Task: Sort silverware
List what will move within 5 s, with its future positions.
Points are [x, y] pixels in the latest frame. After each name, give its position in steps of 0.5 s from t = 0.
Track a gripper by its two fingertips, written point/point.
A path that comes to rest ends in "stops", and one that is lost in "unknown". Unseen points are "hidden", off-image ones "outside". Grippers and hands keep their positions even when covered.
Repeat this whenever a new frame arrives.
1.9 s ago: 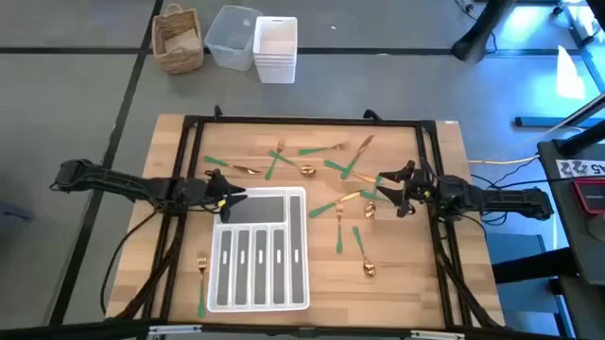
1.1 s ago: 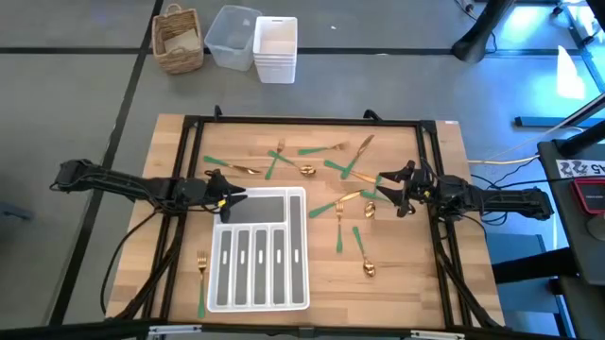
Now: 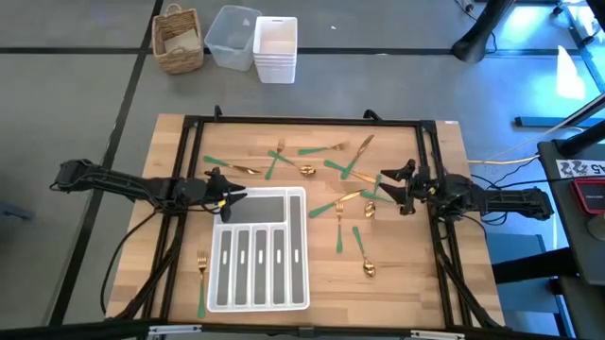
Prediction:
green-handled gold spoon: [389, 201] [389, 201] [389, 201] [389, 201] [389, 201] [390, 202] [390, 201] [355, 209] [306, 230] [283, 255] [277, 266]
robot's right gripper: [379, 182]/[381, 171] [386, 169]/[390, 157] [381, 188]/[387, 175] [387, 201]/[392, 188] [396, 207]/[401, 194] [396, 205]/[398, 202] [394, 206]/[394, 206] [358, 214]/[358, 213] [294, 235]/[294, 234] [274, 261]/[274, 260] [271, 271]/[271, 271]

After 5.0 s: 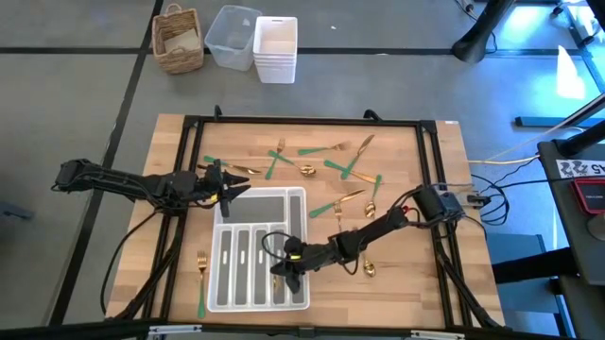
robot's left gripper: [250, 180]/[251, 186] [250, 181]/[251, 186] [250, 181]/[251, 186] [250, 181]/[251, 186] [250, 180]/[251, 187] [231, 200]/[229, 207] [202, 245]/[204, 249] [194, 260]/[200, 263] [197, 274]/[203, 278] stops
robot's right gripper: [271, 271]/[271, 271] [275, 270]/[275, 269] [275, 273]/[276, 272] [275, 277]/[277, 272] [277, 274]/[278, 270] [283, 264]/[283, 258] [292, 234]/[292, 228] [310, 230]/[310, 224] [318, 230]/[317, 224] [320, 231]/[320, 225] [324, 231]/[323, 225]

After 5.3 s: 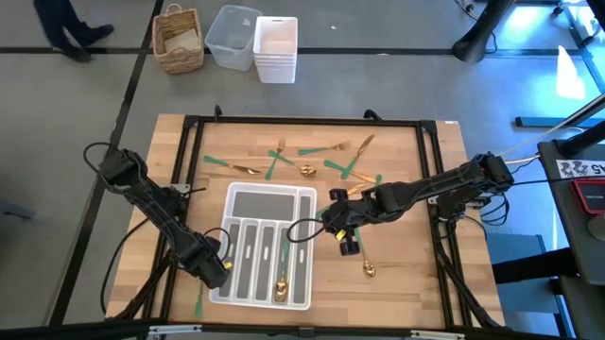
green-handled gold fork: [201, 284] [200, 280] [198, 267] [215, 260] [237, 256] [259, 251] [265, 254] stops
robot's left gripper: [203, 273]/[206, 275] [205, 271]/[206, 271] [202, 258]/[202, 258] [214, 247]/[214, 247] [261, 231]/[261, 231] [264, 250]/[264, 250] [264, 267]/[264, 267] [267, 261]/[266, 261] [271, 260]/[269, 261] [272, 260]/[268, 262] [269, 265]/[264, 267]

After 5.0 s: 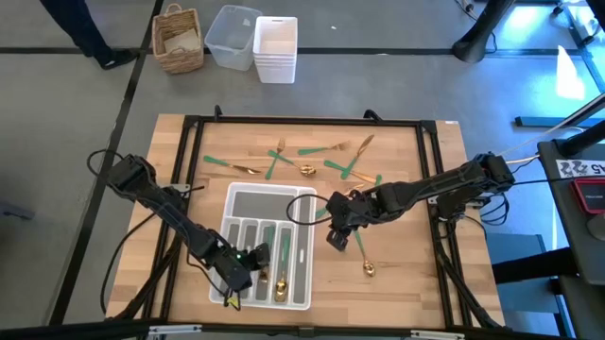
robot's left gripper: [269, 265]/[264, 267] [270, 260]/[266, 265] [263, 251]/[260, 257] [262, 249]/[259, 255] [262, 249]/[259, 255] [260, 245]/[257, 252] [240, 221]/[240, 229] [232, 213]/[232, 220] stops
robot's right gripper: [329, 226]/[332, 222] [333, 224]/[337, 221] [335, 224]/[339, 221] [338, 224]/[342, 221] [339, 225]/[343, 222] [341, 224]/[341, 223] [326, 223]/[326, 223] [294, 219]/[294, 219] [316, 219]/[316, 219] [336, 233]/[337, 226] [341, 243]/[342, 236]

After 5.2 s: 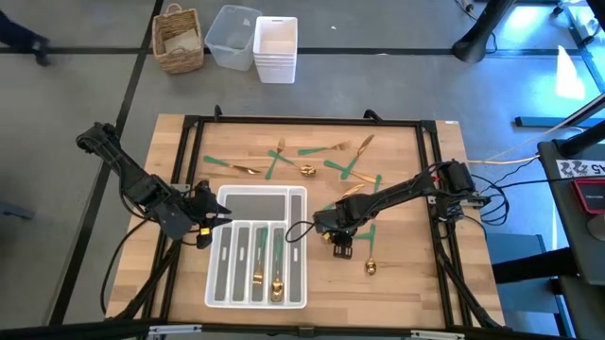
green-handled gold fork: [347, 237] [347, 237] [345, 236] [336, 232] [307, 225] [280, 240] [270, 249] [263, 255] stops
robot's left gripper: [232, 213]/[232, 220] [232, 213]/[232, 220] [232, 213]/[232, 220] [232, 213]/[232, 220] [231, 210]/[232, 217] [227, 201]/[229, 208] stops
robot's right gripper: [339, 242]/[340, 235] [340, 238]/[340, 237] [339, 237]/[339, 237] [328, 235]/[328, 235] [300, 218]/[300, 218] [273, 236]/[273, 236] [266, 258]/[266, 258] [256, 266]/[256, 266] [261, 265]/[261, 265] [261, 260]/[261, 260] [261, 258]/[258, 256]

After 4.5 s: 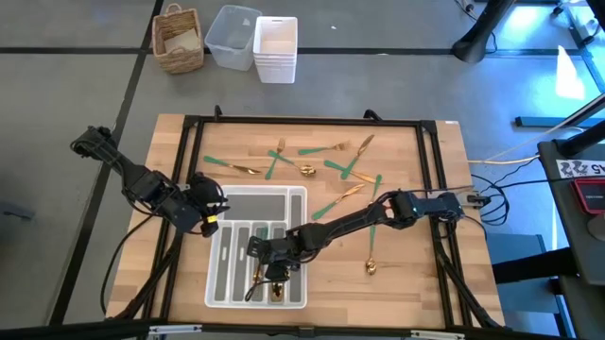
robot's left gripper: [228, 201]/[230, 207] [228, 200]/[230, 207] [228, 200]/[230, 206] [232, 183]/[235, 188] [257, 170]/[260, 175] [270, 160]/[274, 163] [273, 160]/[277, 163] [274, 156]/[277, 159] [273, 159]/[277, 162] [270, 156]/[273, 159] [268, 160]/[268, 160]
robot's right gripper: [261, 260]/[261, 260] [261, 258]/[258, 256] [256, 241]/[253, 239] [286, 210]/[285, 208] [321, 171]/[321, 168] [335, 156]/[336, 154] [347, 147]/[349, 145] [359, 141]/[360, 139] stops

